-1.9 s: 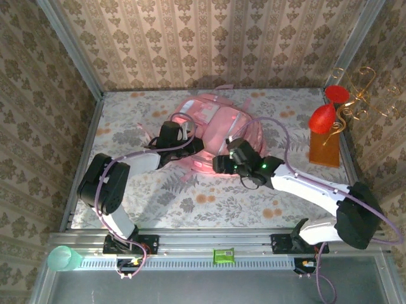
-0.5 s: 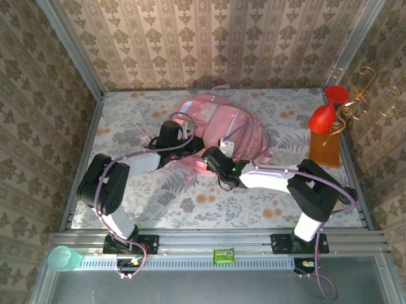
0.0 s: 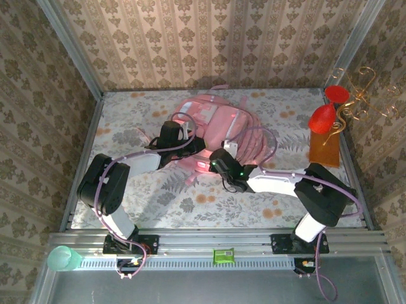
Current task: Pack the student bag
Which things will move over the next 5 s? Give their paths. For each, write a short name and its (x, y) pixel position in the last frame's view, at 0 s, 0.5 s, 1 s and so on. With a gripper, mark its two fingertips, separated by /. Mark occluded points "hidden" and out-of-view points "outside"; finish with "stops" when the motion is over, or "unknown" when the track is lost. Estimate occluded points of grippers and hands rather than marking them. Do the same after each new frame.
pink backpack: (216, 136) (216, 136) (216, 136) (216, 136) (216, 136) (214, 138) (210, 140) (207, 143) (207, 143) (208, 145) (205, 150)
robot's left gripper: (207, 144)/(207, 144) (207, 144)/(207, 144) (207, 144)/(207, 144) (207, 145)/(207, 145) (206, 146)/(206, 146) (202, 146)/(203, 146) (202, 141)/(212, 152) (217, 150)/(220, 159) (216, 155)/(216, 156) (196, 147)/(199, 157) (212, 150)/(215, 162)
robot's right gripper: (216, 158)/(218, 158) (214, 159)/(217, 160) (216, 158)/(221, 159) (214, 158)/(218, 160) (222, 162)/(223, 162) (233, 159)/(233, 159) (230, 159)/(230, 159) (226, 160)/(227, 160) (233, 155)/(233, 155) (230, 150)/(231, 150) (219, 158)/(220, 158)

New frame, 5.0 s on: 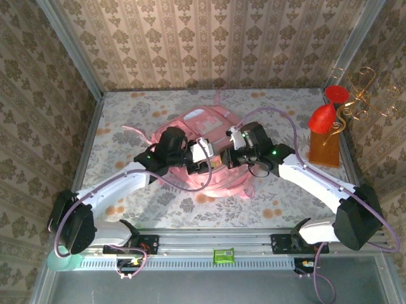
pink backpack: (205, 150) (202, 151) (199, 153) (197, 154) (197, 155) (197, 153) (200, 151) stops
robot's left gripper: (211, 150)/(215, 162) (204, 158)/(204, 159) (188, 148)/(193, 160) (206, 155)/(207, 160) (200, 162)/(200, 163) (204, 158)/(205, 158) (195, 133)/(205, 151) (128, 134)/(152, 136) (117, 141)/(141, 140) (121, 144)/(143, 144) (122, 143)/(144, 143)
robot's right gripper: (220, 158)/(220, 158) (225, 157)/(226, 157) (221, 155)/(222, 155) (212, 162)/(212, 162) (222, 158)/(222, 157) (224, 153)/(226, 152) (259, 142)/(279, 140) (275, 140)/(300, 141) (278, 145)/(302, 149) (279, 142)/(301, 146) (275, 139)/(297, 140)

